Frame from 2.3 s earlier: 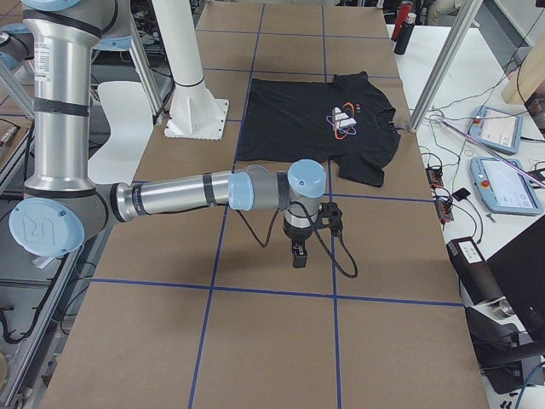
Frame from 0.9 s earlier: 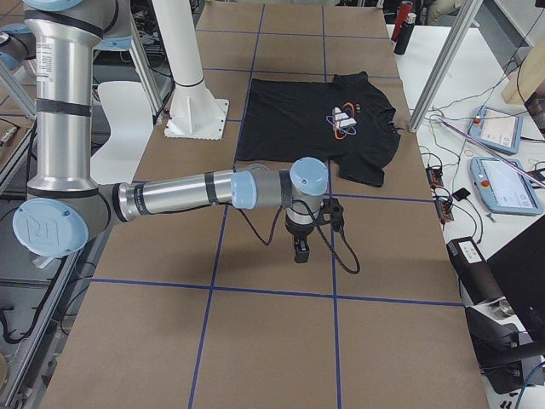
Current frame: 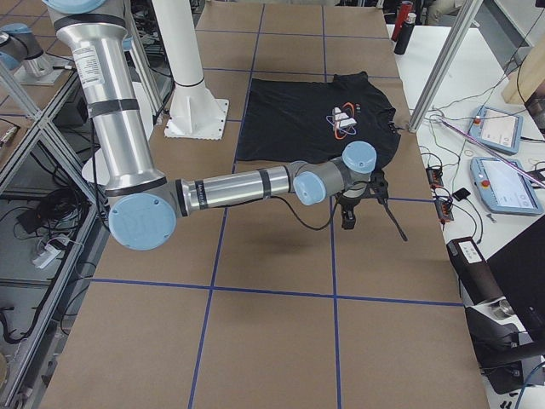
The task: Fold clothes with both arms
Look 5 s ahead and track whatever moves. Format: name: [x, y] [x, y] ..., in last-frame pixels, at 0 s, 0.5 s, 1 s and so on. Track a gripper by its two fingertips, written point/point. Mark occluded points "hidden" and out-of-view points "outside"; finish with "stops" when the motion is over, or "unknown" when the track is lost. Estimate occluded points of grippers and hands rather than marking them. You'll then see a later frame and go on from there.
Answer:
robot's right gripper: [351, 195]/[356, 218] [368, 174]/[371, 194] [376, 168]/[378, 185] [384, 167]/[386, 182] [381, 174]/[382, 188] [378, 177]/[380, 189] [380, 183]/[380, 184] [375, 186]/[375, 186] [370, 184]/[370, 184] [368, 152]/[368, 152] [361, 132]/[361, 132]

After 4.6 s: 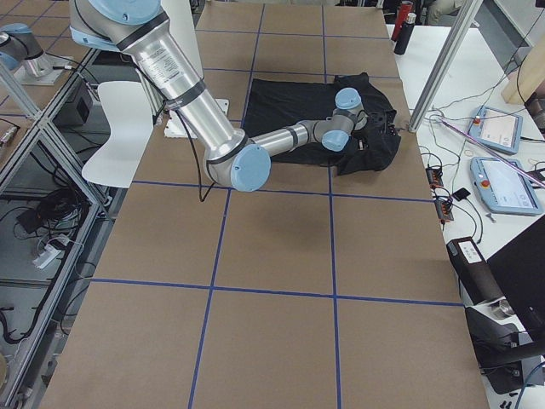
robot's left gripper: outside outside outside outside/[318, 1] [335, 24]/[331, 28] [351, 46]/[345, 51] [362, 56]/[357, 63] [363, 67]/[360, 73] stops
robot's right gripper: [367, 148]/[367, 148] [361, 131]/[361, 131] [360, 130]/[360, 130] [358, 123]/[357, 134] [341, 132]/[340, 150] [328, 147]/[328, 166] [322, 154]/[321, 174] [321, 157]/[321, 177] [322, 160]/[322, 179] stops

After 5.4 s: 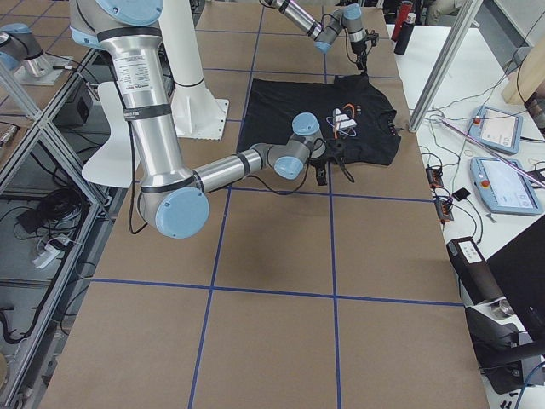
robot's left gripper: [364, 72]/[362, 76] [363, 75]/[363, 75] [362, 70]/[362, 70] [356, 63]/[356, 63] [352, 79]/[352, 79] [356, 89]/[356, 89] [356, 89]/[356, 91] [343, 78]/[342, 80] [331, 71]/[330, 71] stops
robot's right gripper: [323, 164]/[324, 183] [323, 164]/[325, 183] [324, 163]/[325, 182] [327, 161]/[328, 180] [328, 159]/[330, 179] [330, 159]/[331, 178] [333, 154]/[333, 173] [324, 137]/[317, 155] [282, 127]/[271, 142] [246, 141]/[234, 152] [242, 150]/[231, 160]

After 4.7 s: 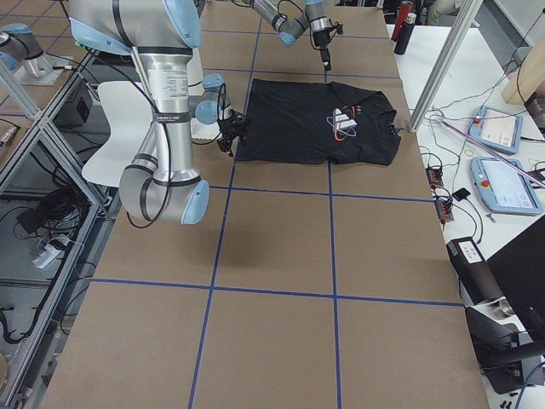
robot's left gripper: [328, 71]/[327, 71] [328, 71]/[327, 71] [328, 71]/[326, 72] [324, 70]/[324, 70] [298, 70]/[301, 71] [267, 72]/[271, 77] [248, 75]/[252, 80] [244, 79]/[248, 84] [245, 81]/[248, 85] stops
robot's right gripper: [243, 147]/[231, 157] [241, 152]/[232, 161] [239, 155]/[235, 159] [238, 154]/[238, 154] [235, 156]/[235, 156] stops

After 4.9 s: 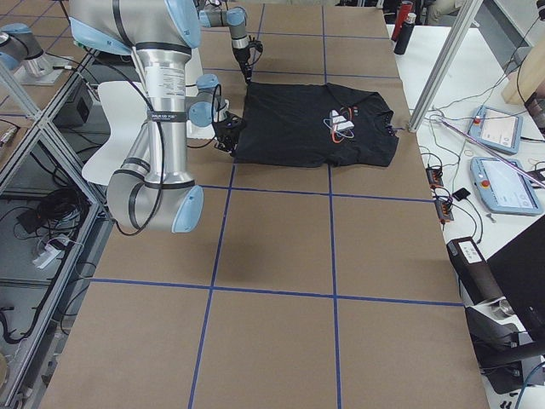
black T-shirt: [313, 126] [313, 126] [313, 125] [312, 124] [315, 123] [327, 125] [333, 125] [339, 126] [342, 125] [345, 125] [346, 123]
robot's left gripper: [247, 82]/[248, 84] [249, 81]/[249, 81] [247, 74]/[247, 74] [247, 60]/[247, 61] [266, 55]/[267, 55] [298, 57]/[298, 57] [324, 62]/[324, 62] [336, 62]/[336, 62] [348, 68]/[348, 68] [354, 71]/[354, 71] [363, 63]/[363, 63]
robot's right gripper: [233, 155]/[233, 156] [233, 155]/[233, 156] [232, 151]/[231, 151] [230, 141]/[230, 141] [253, 130]/[253, 131] [297, 137]/[296, 137] [326, 145]/[325, 145] [346, 144]/[346, 144] [360, 152]/[359, 152] [363, 161]/[363, 161] [365, 160]/[364, 160]

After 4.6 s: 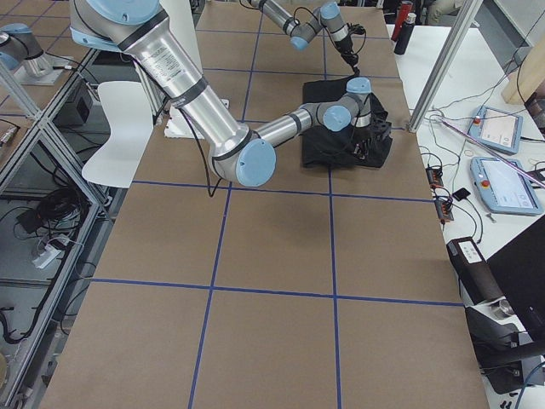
robot's left gripper: [355, 71]/[355, 71] [364, 62]/[364, 62] [367, 62]/[367, 62] [369, 68]/[369, 68] [368, 70]/[368, 70] [366, 70]/[368, 71] [365, 70]/[368, 71] stops
robot's right gripper: [364, 161]/[363, 161] [365, 160]/[364, 160] [364, 160]/[364, 161] [364, 159]/[364, 159] [367, 158]/[366, 159] [372, 149]/[368, 154] [348, 147]/[342, 156] [321, 150]/[314, 161] [313, 152]/[306, 161] [309, 154]/[304, 161] [306, 157]/[306, 157]

